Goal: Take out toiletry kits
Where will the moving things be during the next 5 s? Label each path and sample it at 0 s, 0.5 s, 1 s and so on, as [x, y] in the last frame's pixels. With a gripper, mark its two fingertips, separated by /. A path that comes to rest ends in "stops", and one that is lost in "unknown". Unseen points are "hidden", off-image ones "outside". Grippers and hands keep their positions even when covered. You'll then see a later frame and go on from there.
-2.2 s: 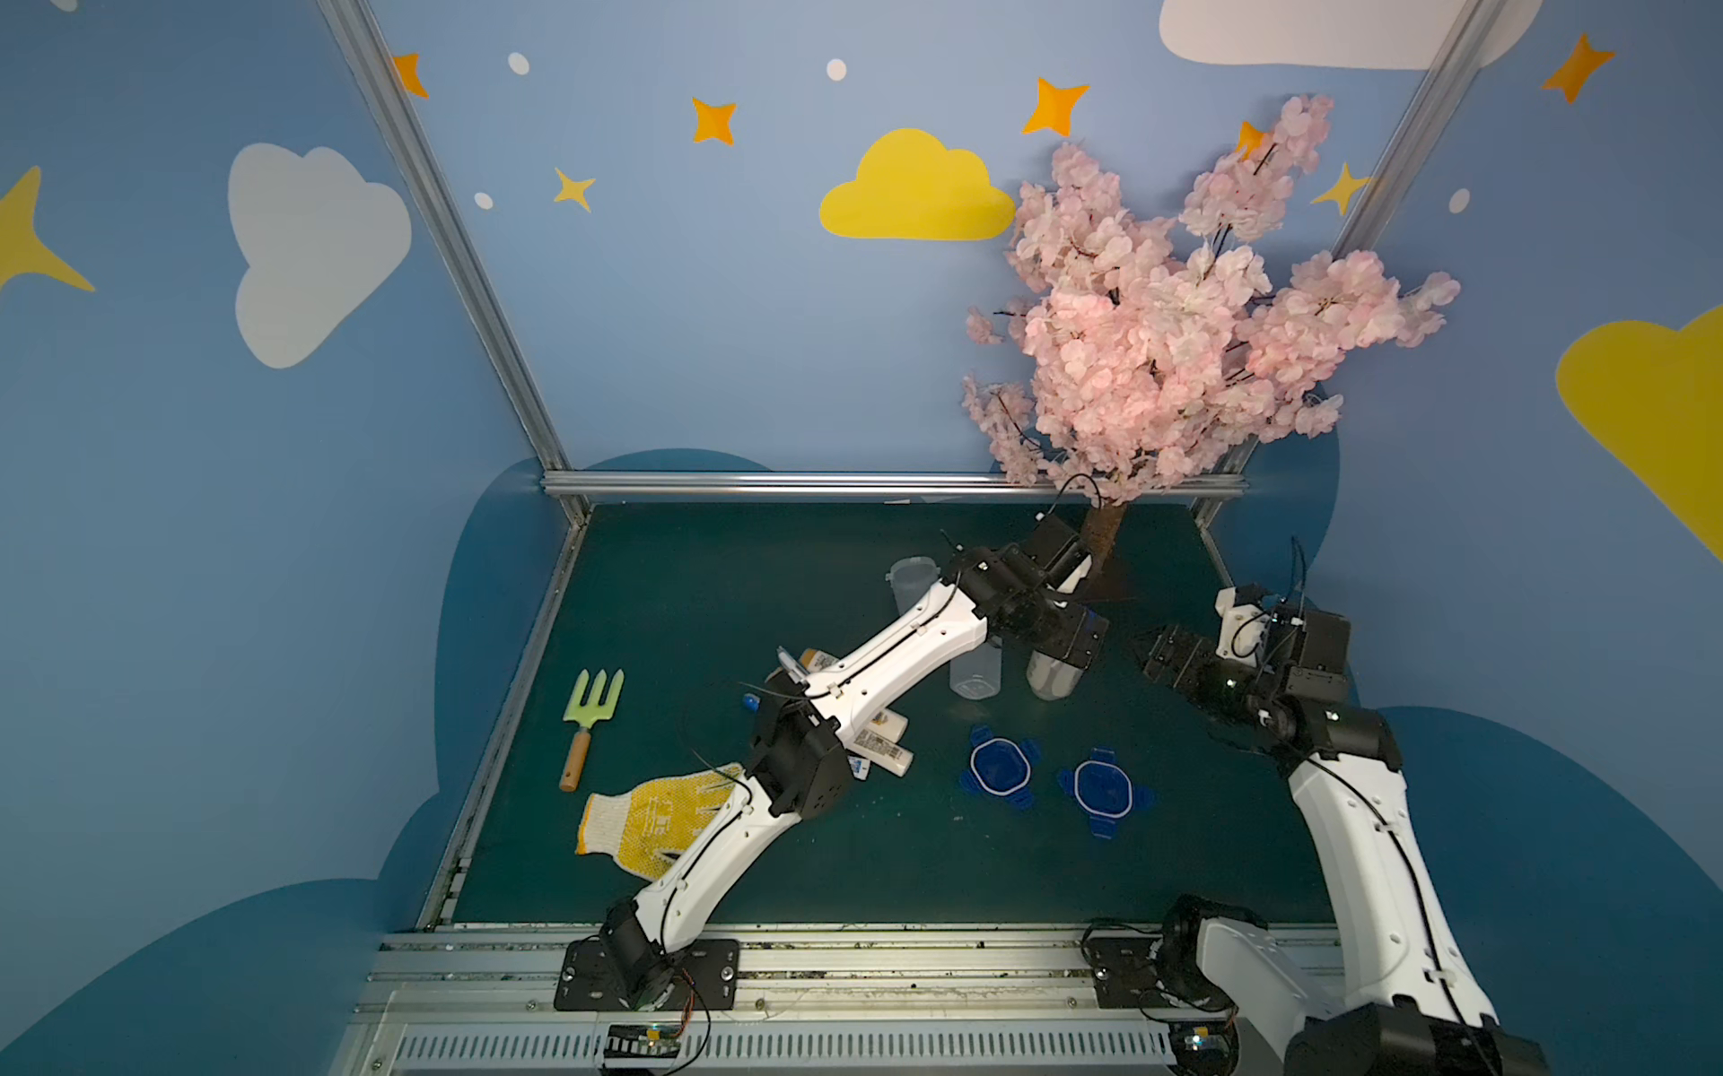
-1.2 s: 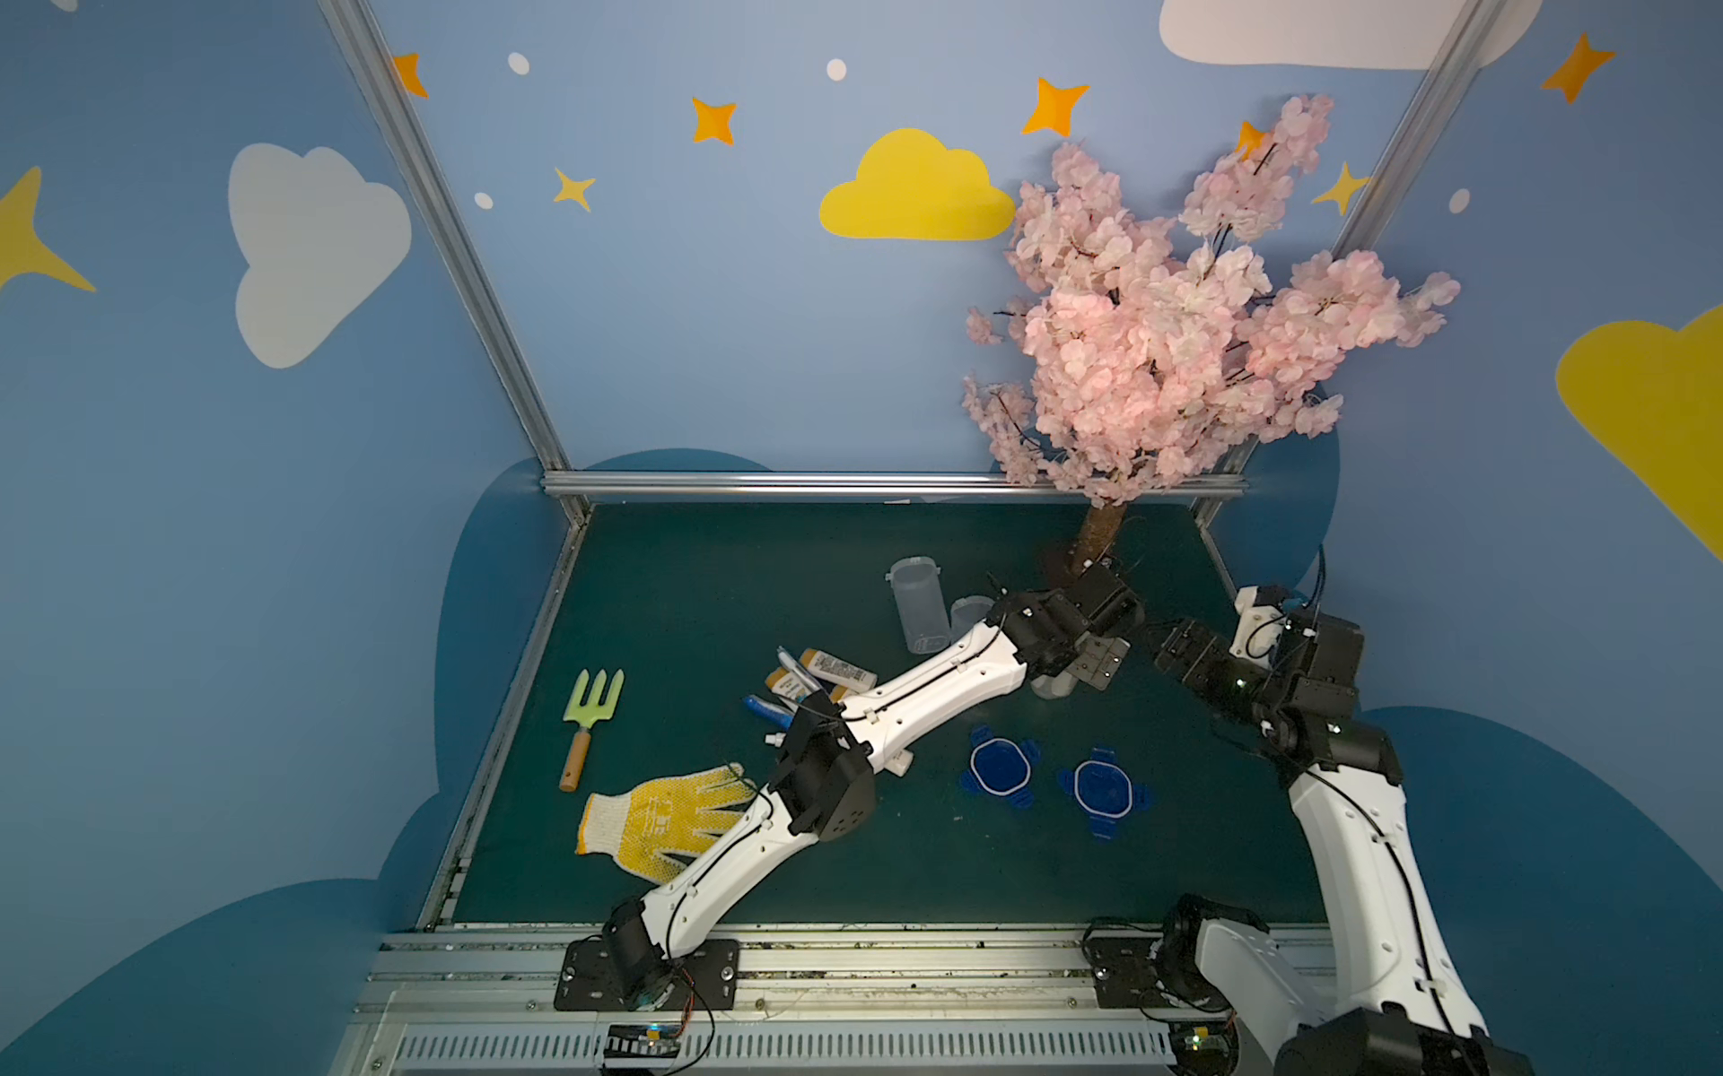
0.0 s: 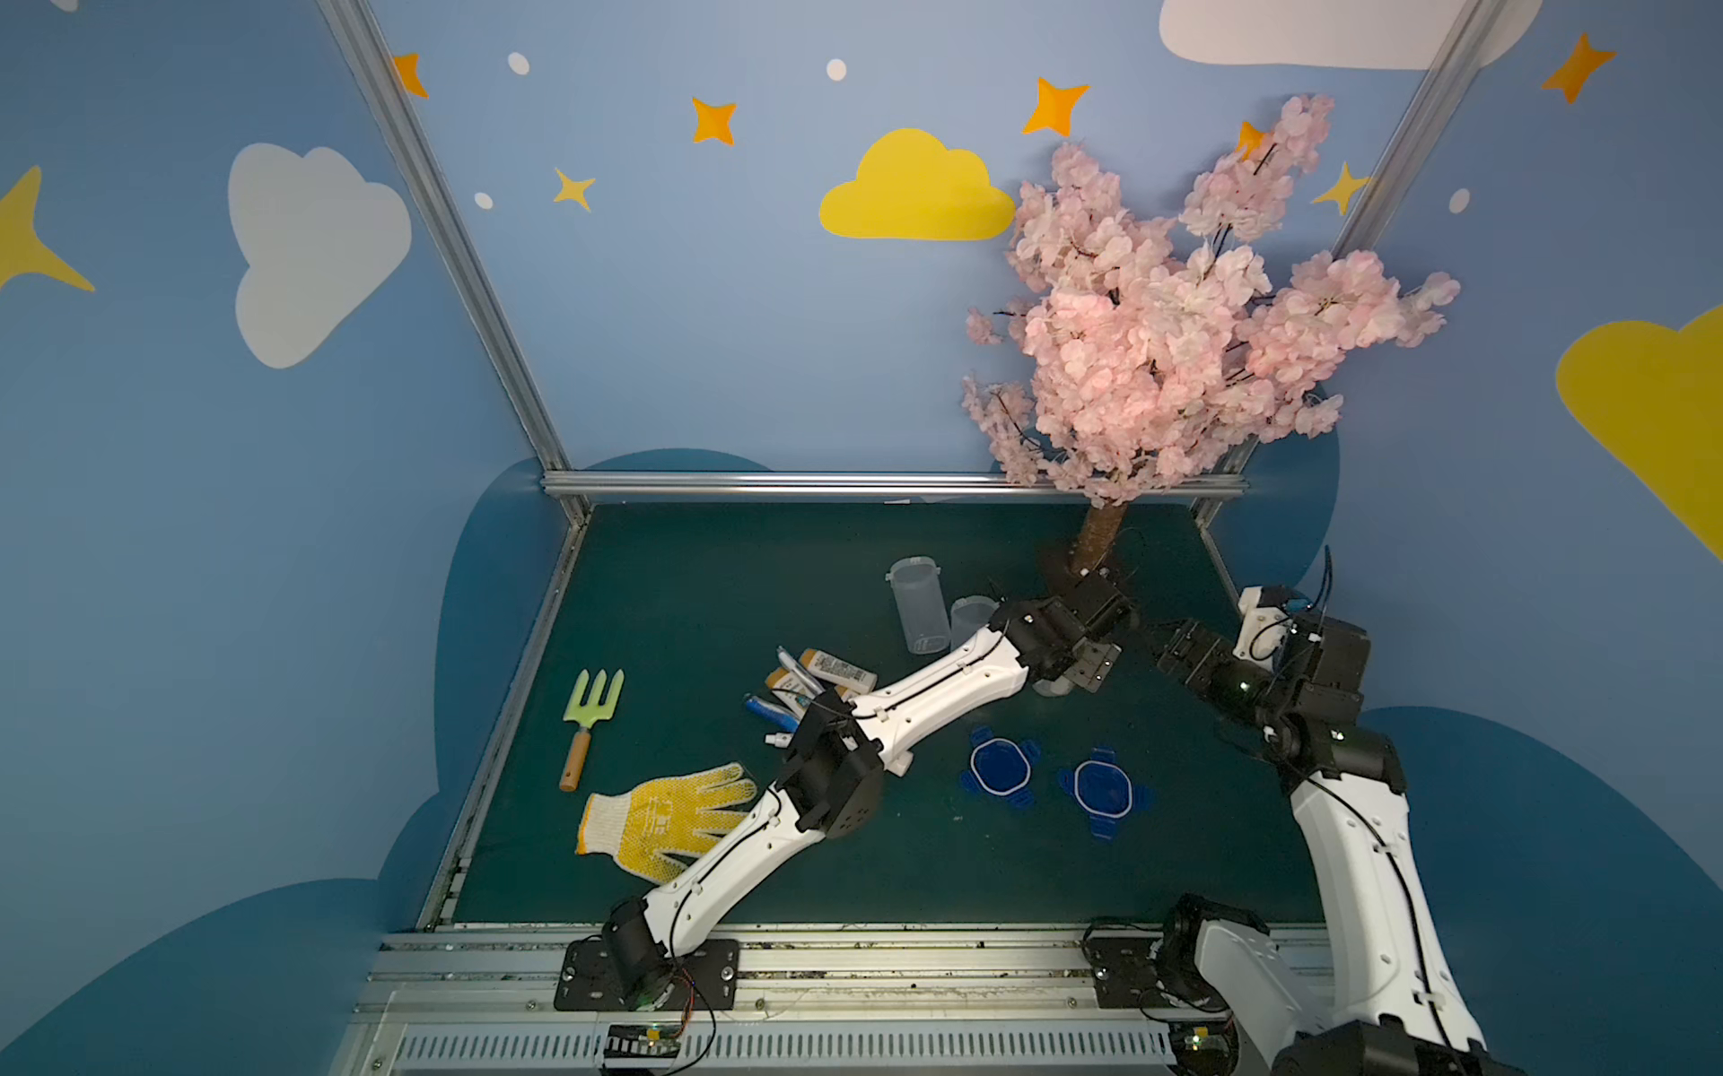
clear container with toiletries: [1058, 656] [1013, 660] [963, 668] [934, 676] stops
left gripper: [1055, 672]/[1096, 689] [1010, 674]/[1053, 694] [954, 676]/[997, 695] [916, 683]/[957, 699] [919, 696]/[965, 713] [925, 691]/[962, 718] [932, 634]/[931, 678] [937, 624]/[935, 661] [948, 632]/[948, 670] stops
right gripper: [1158, 659]/[1179, 621] [1153, 656]/[1174, 618] [1125, 658]/[1143, 618] [1092, 663]/[1105, 620] [1085, 656]/[1099, 613] [1070, 654]/[1083, 611] [1032, 659]/[1041, 624] [976, 682]/[979, 667] [960, 686]/[963, 667] stops

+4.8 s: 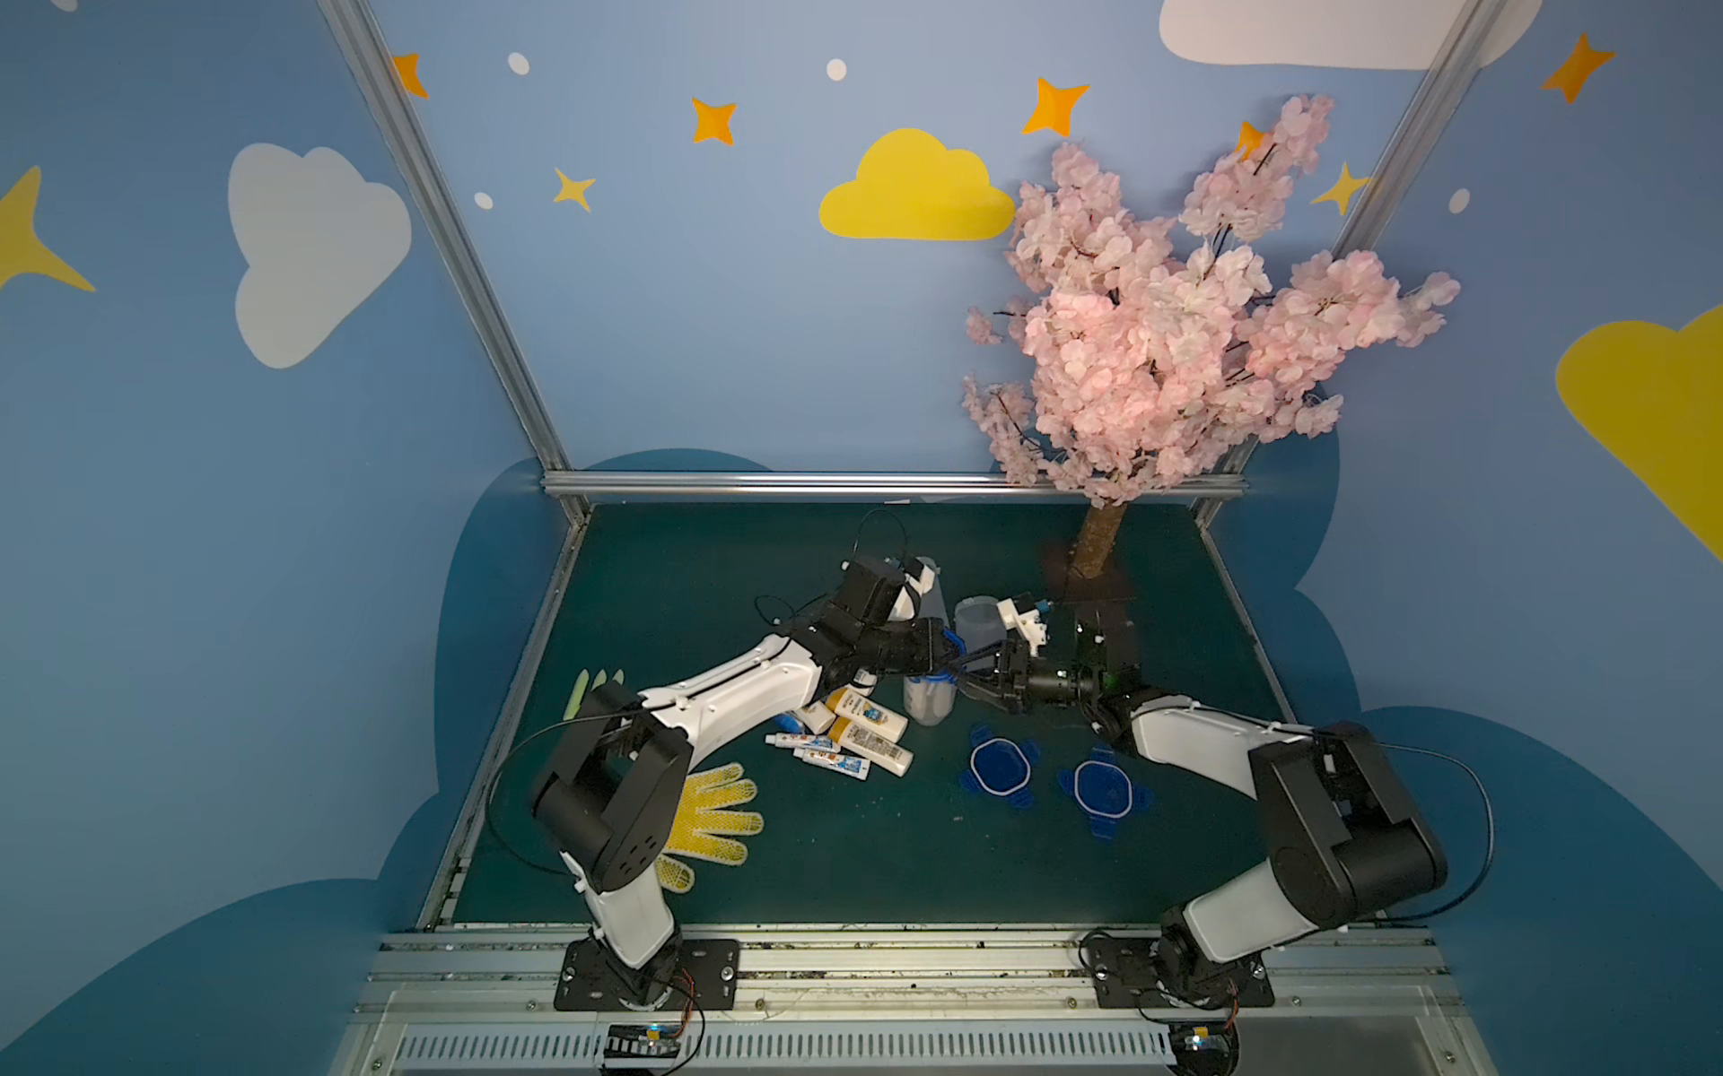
right gripper: [950, 681]/[953, 662] [950, 686]/[953, 667] [956, 686]/[959, 670] [961, 689]/[964, 672] [958, 681]/[961, 667] [955, 670]/[958, 657] [950, 645]/[953, 631] [937, 623]/[940, 610] stops

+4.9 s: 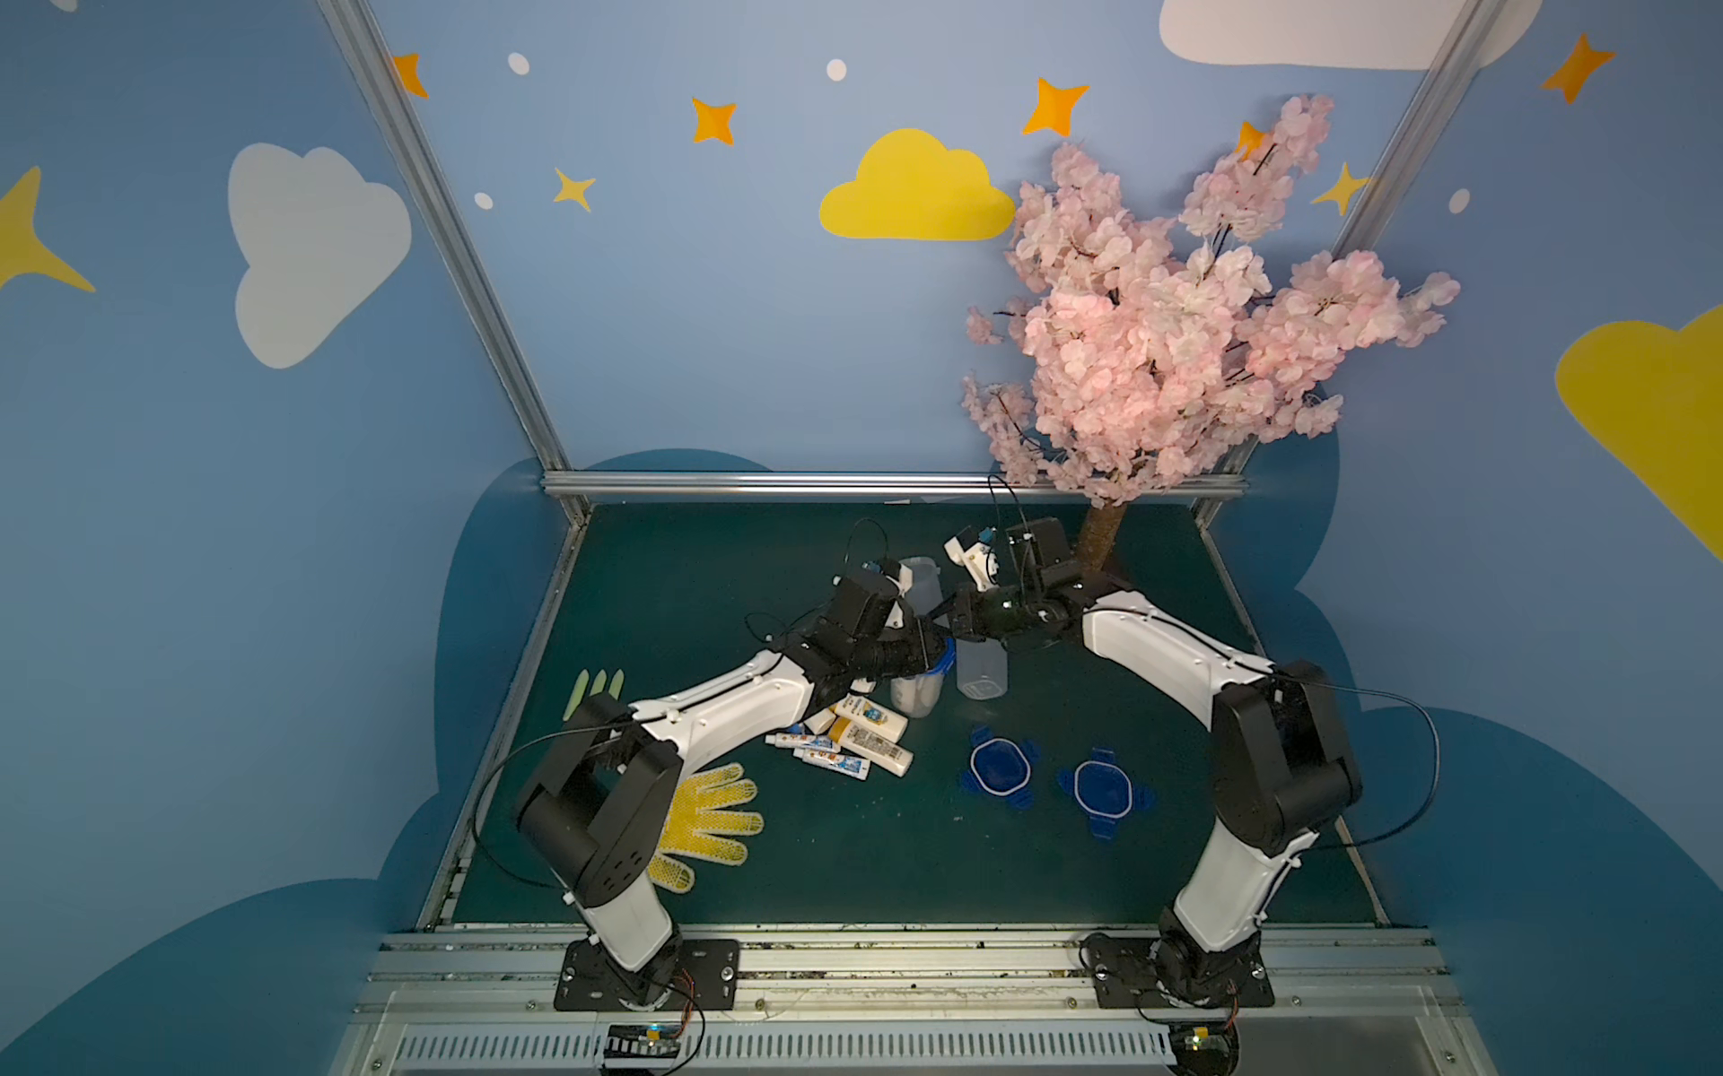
right gripper: [926, 624]/[929, 611] [945, 643]/[948, 629] [948, 649]/[951, 636] [949, 655]/[951, 641] [942, 659]/[945, 643] [937, 664]/[940, 648] [937, 669]/[940, 653] [937, 670]/[940, 654] [939, 670]/[942, 654] [950, 650]/[953, 636] [951, 676]/[954, 660]

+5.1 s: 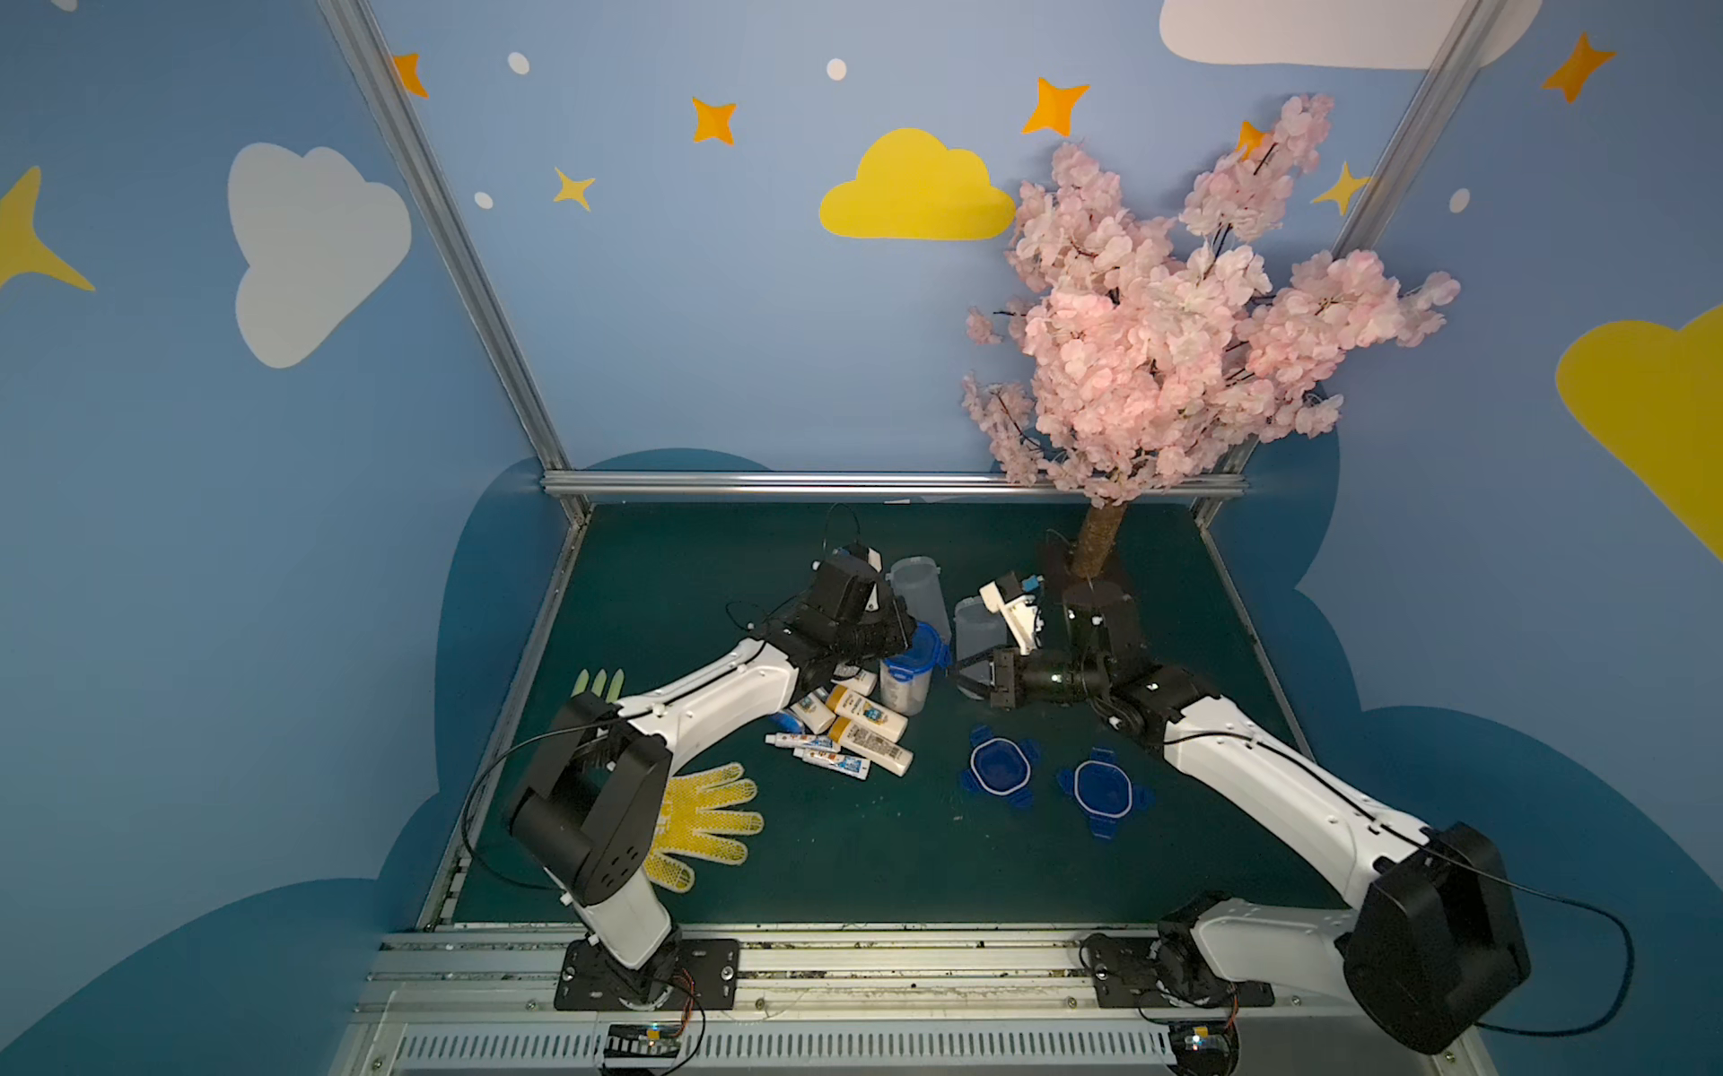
left gripper: [910, 616]/[905, 654] [902, 613]/[894, 651] [870, 627]/[867, 664] [870, 627]/[867, 664] [914, 609]/[914, 649] [919, 607]/[918, 646] [914, 608]/[911, 646] [913, 608]/[910, 648] stops
right gripper: [950, 683]/[953, 667] [931, 697]/[931, 678] [937, 654]/[931, 635] [931, 627]/[929, 608] [949, 627]/[949, 612] [940, 634]/[942, 620] [924, 642]/[927, 628] [921, 646]/[923, 632] [921, 643]/[923, 629] [921, 638]/[923, 624] [934, 643]/[937, 629]

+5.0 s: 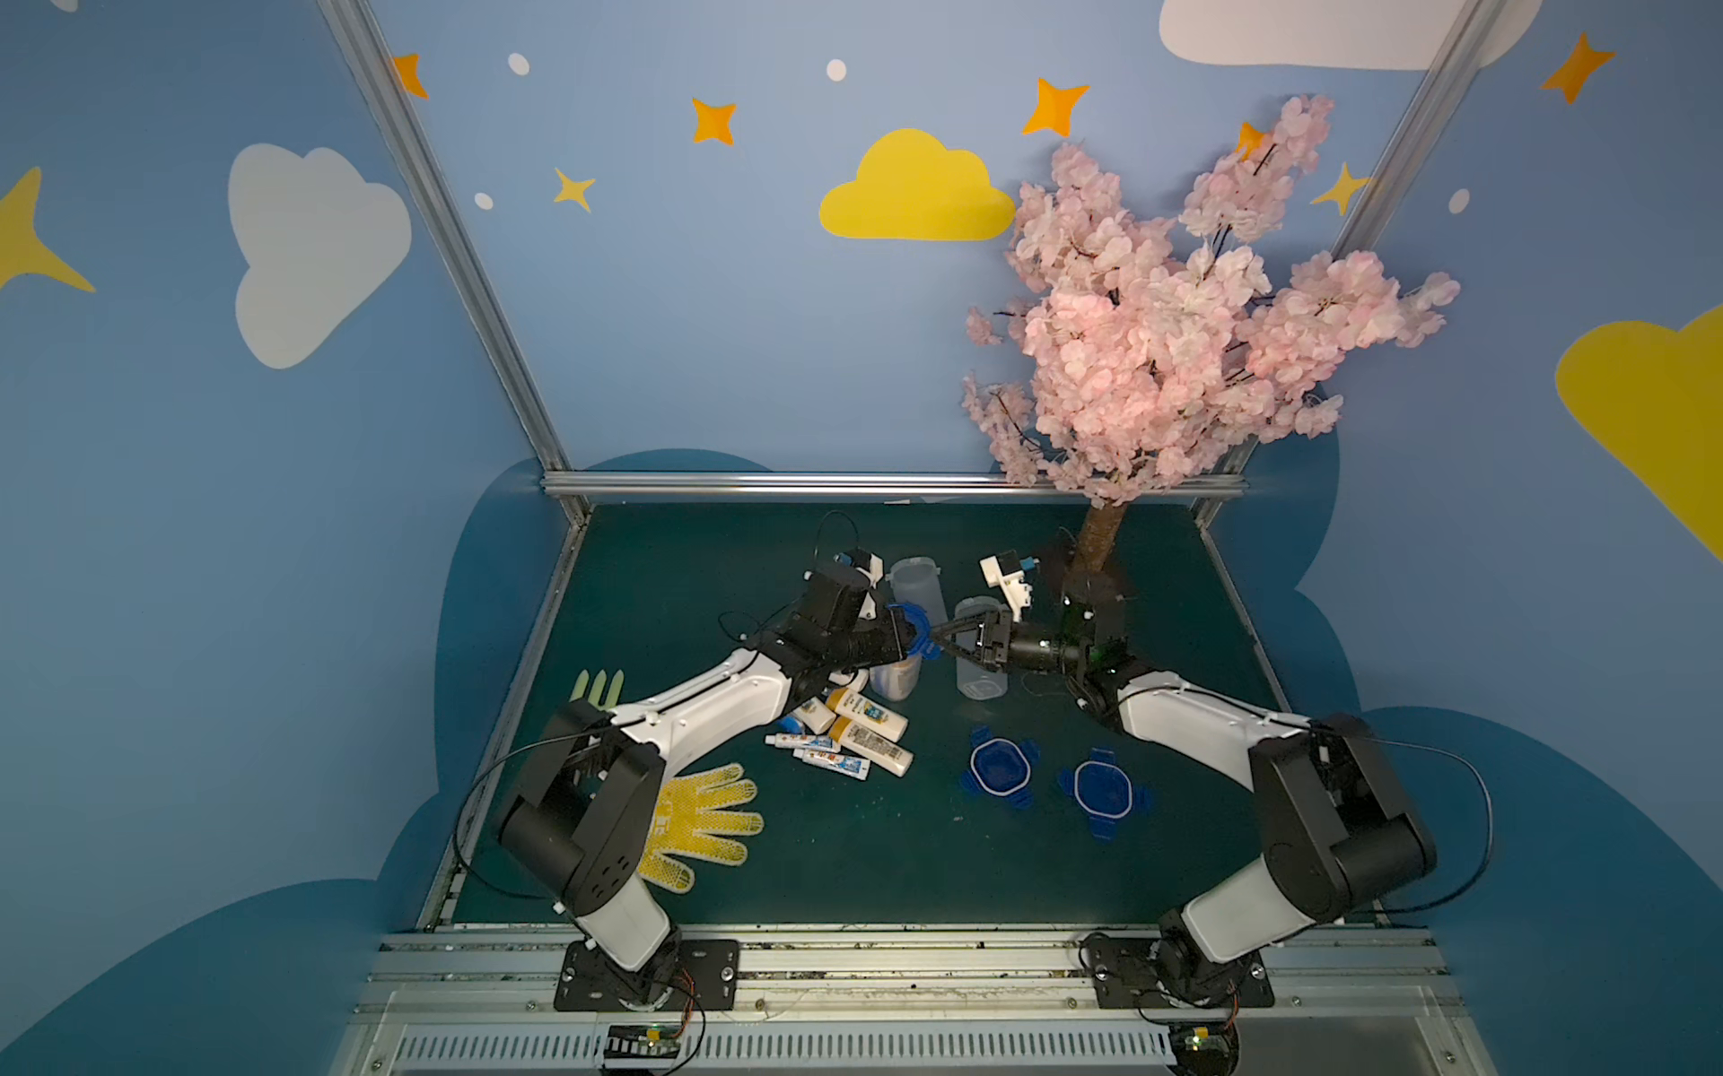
left gripper: [905, 619]/[902, 659] [909, 592]/[906, 632] [882, 586]/[879, 622] [877, 580]/[872, 615] [876, 592]/[872, 627] [883, 608]/[880, 647] [904, 591]/[901, 632] [909, 581]/[907, 619] [908, 584]/[905, 621] [911, 586]/[908, 624] [917, 599]/[914, 634]
right gripper: [934, 643]/[937, 629] [939, 688]/[937, 670] [950, 671]/[945, 650] [951, 645]/[945, 626] [950, 631]/[945, 612] [950, 619]/[945, 600] [955, 626]/[953, 611] [945, 630]/[947, 617] [931, 630]/[934, 617] stops

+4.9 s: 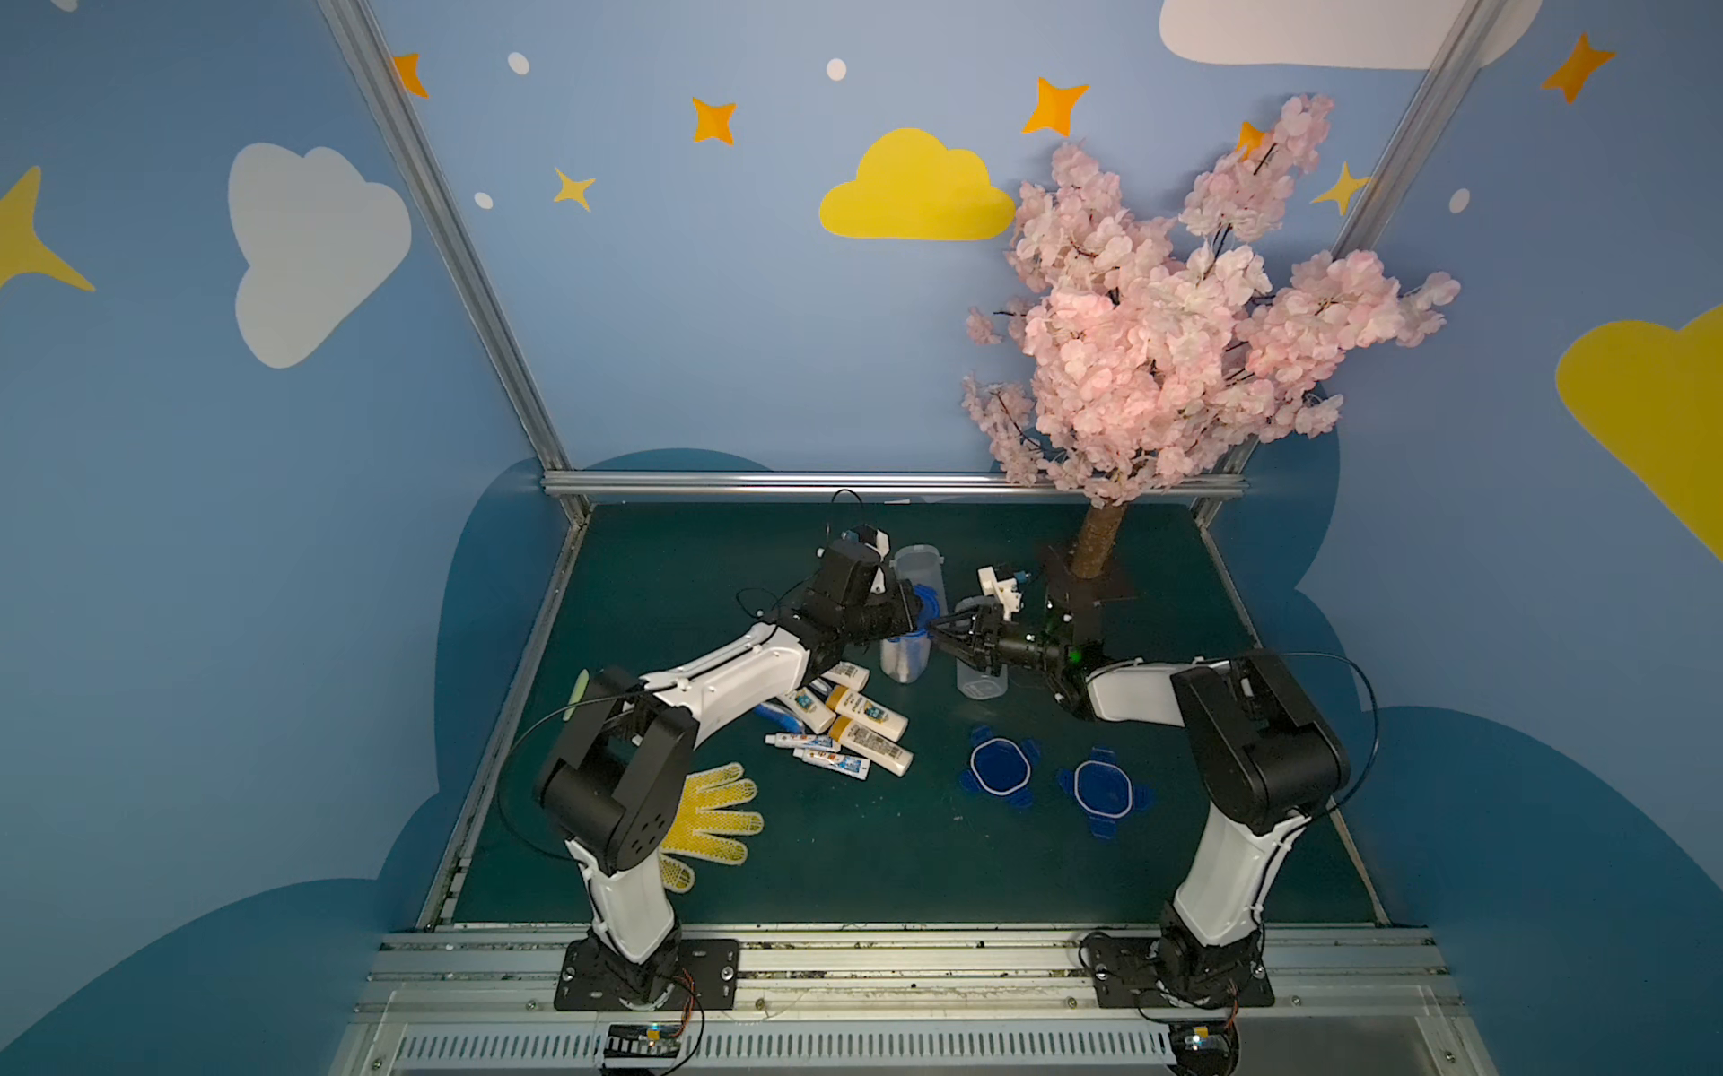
blue snap lid: [913, 613] [913, 613] [915, 615] [913, 616] [911, 614] [909, 612] [907, 611] [907, 611] [906, 611] [900, 618] [899, 650]
left gripper: [915, 597]/[913, 632] [922, 604]/[919, 641] [919, 610]/[916, 647] [922, 598]/[920, 640] [919, 592]/[917, 635] [914, 589]/[911, 632] [908, 585]/[906, 628] [901, 579]/[898, 622] [889, 581]/[886, 623] [868, 587]/[866, 627] [858, 583]/[856, 622]
right gripper: [926, 638]/[929, 624] [924, 638]/[927, 624] [932, 625]/[935, 611] [949, 621]/[952, 608] [945, 611]/[947, 598] [934, 597]/[937, 586] [927, 586]/[929, 575] [930, 581]/[932, 570] [920, 579]/[922, 570] [899, 591]/[901, 583] [898, 625]/[901, 616]

